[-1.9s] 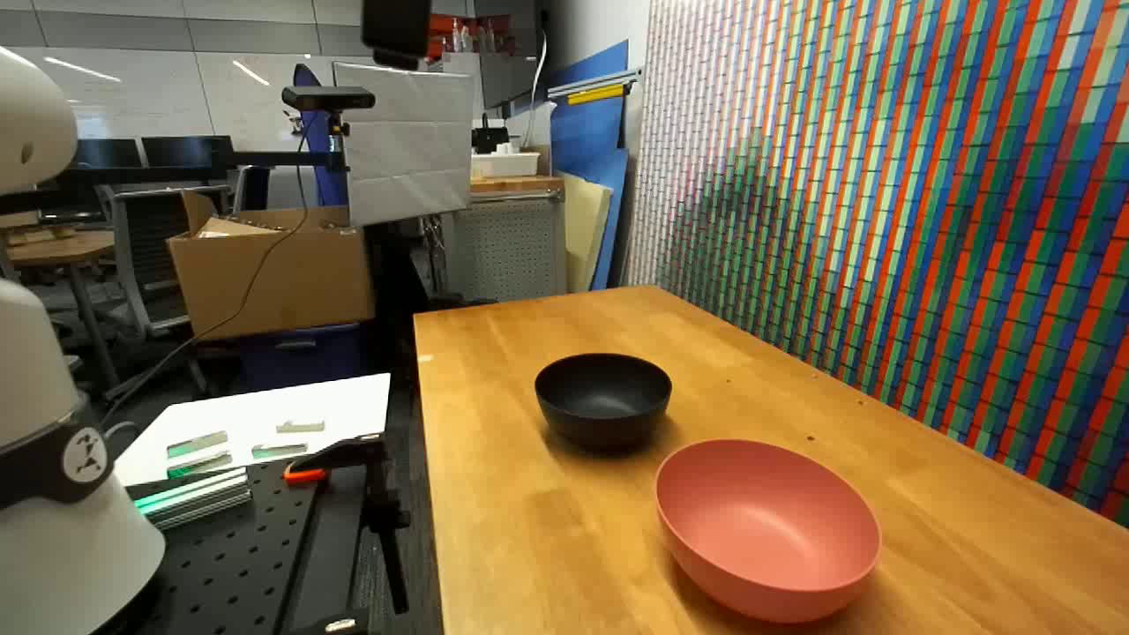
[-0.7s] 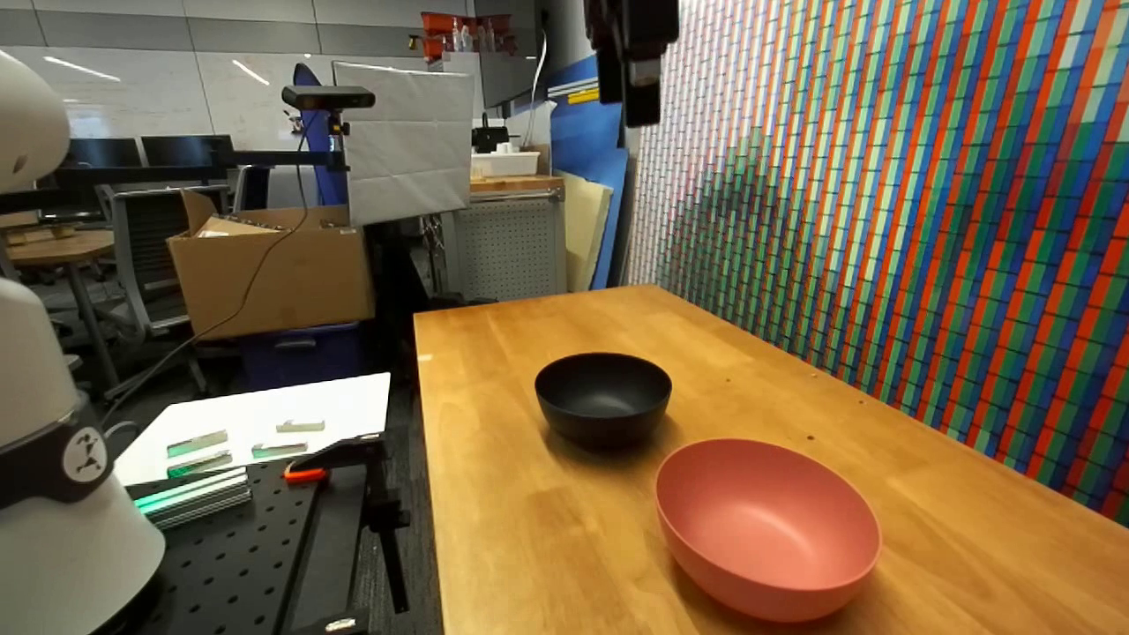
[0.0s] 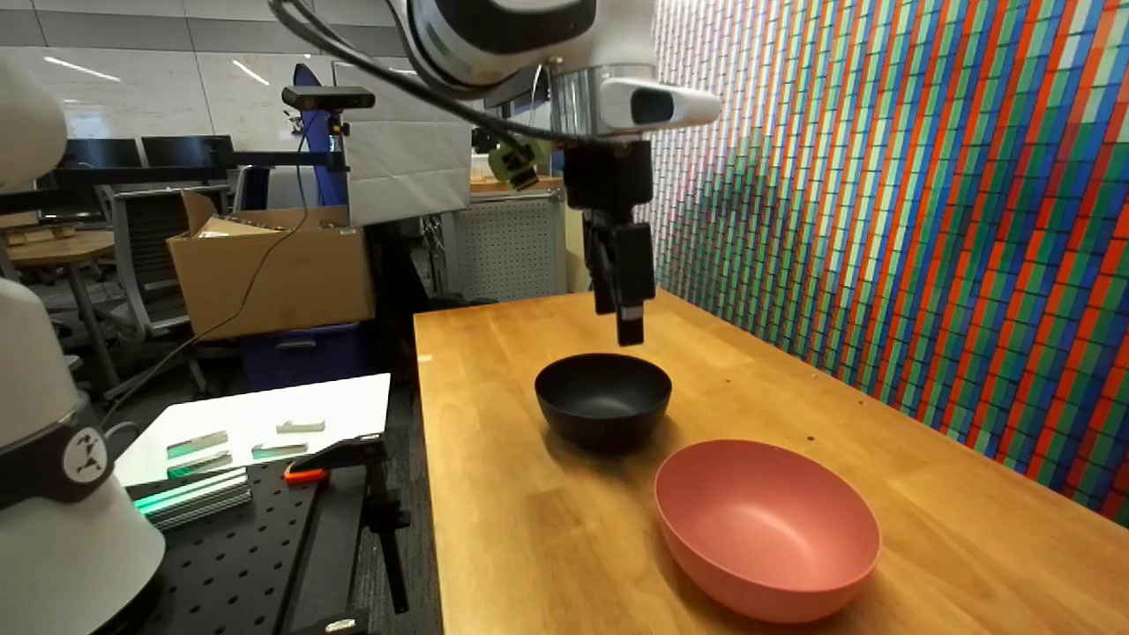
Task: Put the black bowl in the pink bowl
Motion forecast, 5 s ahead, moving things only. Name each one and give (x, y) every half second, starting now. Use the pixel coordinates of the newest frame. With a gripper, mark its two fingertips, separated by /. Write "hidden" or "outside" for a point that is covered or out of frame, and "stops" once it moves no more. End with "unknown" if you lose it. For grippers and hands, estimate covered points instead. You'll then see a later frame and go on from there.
black bowl: (603, 399) (603, 399) (603, 399) (603, 399) (603, 399) (609, 403) (623, 409) (691, 411) (751, 377) (793, 434) (785, 466)
pink bowl: (767, 529) (767, 529) (767, 529) (767, 529) (767, 529) (767, 529) (767, 529) (767, 529) (767, 529) (780, 560) (817, 621)
gripper: (631, 343)/(607, 315) (621, 427)/(598, 395) (622, 422)/(599, 391) (616, 435)/(597, 405) (626, 467)/(608, 439) (619, 462)/(613, 452) (641, 446)/(638, 441) (713, 422)/(711, 420) (768, 393)/(767, 391) (809, 466)/(807, 462) (792, 506)/(790, 502)

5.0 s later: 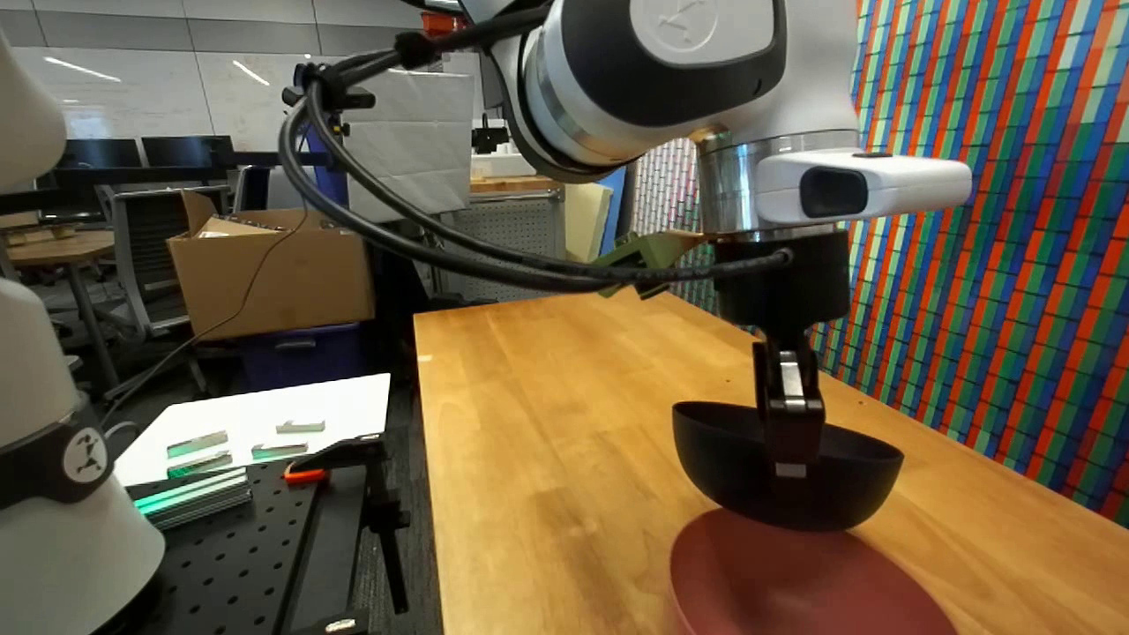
black bowl: (785, 466) (803, 395) (831, 397) (852, 465) (826, 538) (804, 596) stops
gripper: (792, 506)/(790, 502) (808, 423)/(807, 419) (826, 440)/(826, 435) (827, 532)/(828, 524) (804, 572)/(808, 519) (812, 568)/(815, 456) (812, 343)/(783, 302) (820, 212)/(767, 209) (886, 162)/(802, 173) (895, 132)/(803, 146) (901, 113)/(806, 130)

